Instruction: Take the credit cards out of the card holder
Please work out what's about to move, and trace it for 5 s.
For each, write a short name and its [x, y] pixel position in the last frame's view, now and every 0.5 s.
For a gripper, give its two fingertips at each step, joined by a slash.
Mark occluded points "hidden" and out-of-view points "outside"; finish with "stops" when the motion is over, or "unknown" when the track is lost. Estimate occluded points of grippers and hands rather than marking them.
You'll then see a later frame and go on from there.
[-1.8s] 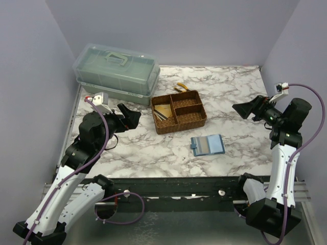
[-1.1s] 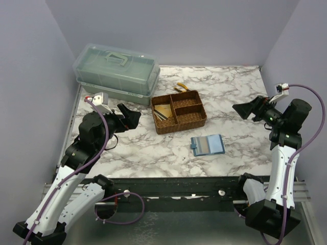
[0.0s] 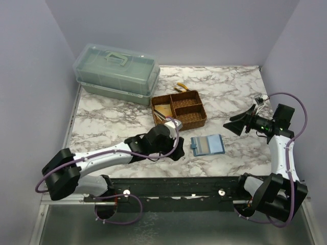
blue card holder: [208, 145] [208, 145] [209, 145] [209, 144] [205, 146] [197, 150] [201, 148] [203, 150] [200, 149] stops
left gripper: [184, 154]/[183, 139] [190, 153]/[193, 144] [195, 151]/[195, 145] [196, 150]/[195, 147] [193, 149]/[193, 146] [188, 145]/[189, 141] [206, 141]/[206, 136] [214, 146]/[214, 141] [215, 150]/[212, 142] [207, 148]/[201, 134] [191, 149]/[184, 134]
right gripper: [229, 119]/[223, 126] [229, 119]/[223, 126] [229, 119]/[223, 127] [228, 120]/[223, 127] [225, 121]/[219, 128] [217, 123]/[212, 130] [216, 124]/[214, 126] [217, 121]/[218, 124] [217, 124]/[218, 126] [217, 126]/[218, 128] [214, 128]/[215, 130]

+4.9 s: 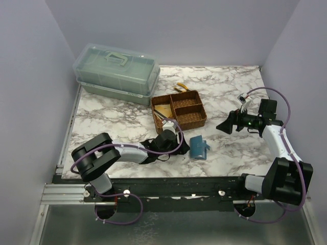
blue card holder: [198, 148] [199, 148] [199, 148] [199, 148] [199, 148] [199, 145] [199, 142] [199, 142] [199, 141] [197, 139] [195, 135]
left gripper: [190, 149]/[182, 134] [195, 147]/[189, 134] [198, 145]/[192, 134] [199, 145]/[192, 134] [198, 146]/[191, 134] [196, 150]/[185, 134] [200, 150]/[186, 135] [200, 149]/[184, 134] [200, 148]/[191, 141] [198, 145]/[193, 141] [197, 141]/[194, 138]
right gripper: [216, 127]/[217, 129] [206, 132]/[208, 134] [200, 135]/[203, 137] [199, 136]/[202, 138] [198, 136]/[201, 138] [199, 135]/[201, 136] [200, 134]/[202, 136] [201, 135]/[202, 137] [201, 134]/[203, 136] [203, 130]/[204, 135] [206, 125]/[205, 134]

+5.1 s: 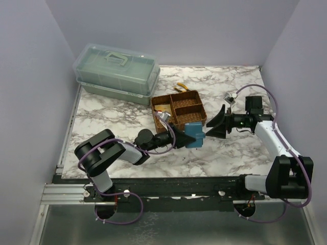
blue card holder: [194, 135] [198, 134] [201, 135] [201, 135] [203, 130] [205, 124] [203, 125] [202, 125] [201, 125] stops
left gripper: [196, 140]/[194, 138] [201, 139]/[198, 137] [203, 140]/[200, 138] [199, 138]/[190, 132] [201, 142]/[179, 126] [211, 149]/[190, 131] [208, 140]/[195, 129] [204, 135]/[196, 128] [200, 130]/[197, 128] stops
right gripper: [206, 125]/[205, 134] [205, 125]/[205, 133] [204, 127]/[204, 131] [202, 127]/[203, 129] [204, 121]/[205, 124] [207, 116]/[209, 118] [206, 115]/[208, 118] [203, 113]/[208, 119] [201, 111]/[208, 119] [201, 114]/[208, 121] [201, 116]/[207, 123]

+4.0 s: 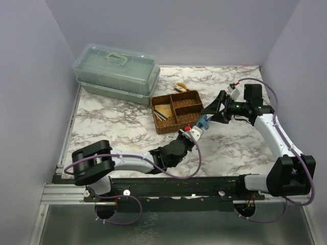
blue card holder: [201, 125] [201, 126] [200, 127] [200, 128] [199, 129] [199, 130] [198, 131] [198, 132] [197, 133] stops
left gripper: [200, 130]/[197, 128] [199, 130]/[196, 128] [198, 131]/[195, 128] [197, 131]/[194, 129] [197, 132]/[193, 129] [196, 132]/[193, 129] [195, 133]/[192, 130] [194, 133]/[191, 130] [193, 133]/[190, 130] stops
right gripper: [201, 111]/[208, 119] [201, 114]/[208, 121] [201, 116]/[207, 123] [200, 118]/[206, 125] [200, 121]/[205, 126] [199, 123]/[204, 128] [199, 125]/[203, 130] [199, 128]/[202, 131] [198, 130]/[202, 133] [198, 132]/[201, 135] [197, 135]/[200, 137]

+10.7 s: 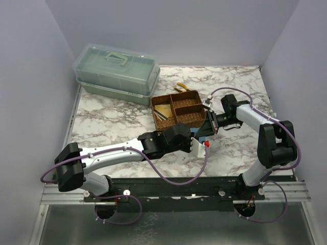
left gripper: [197, 136]/[195, 132] [198, 136]/[195, 132] [206, 134]/[203, 128] [211, 131]/[209, 124] [210, 129]/[207, 123] [203, 134]/[199, 124] [192, 141]/[185, 121] [187, 142]/[172, 110] [186, 138]/[170, 115] [184, 133]/[167, 120] [186, 133]/[177, 127]

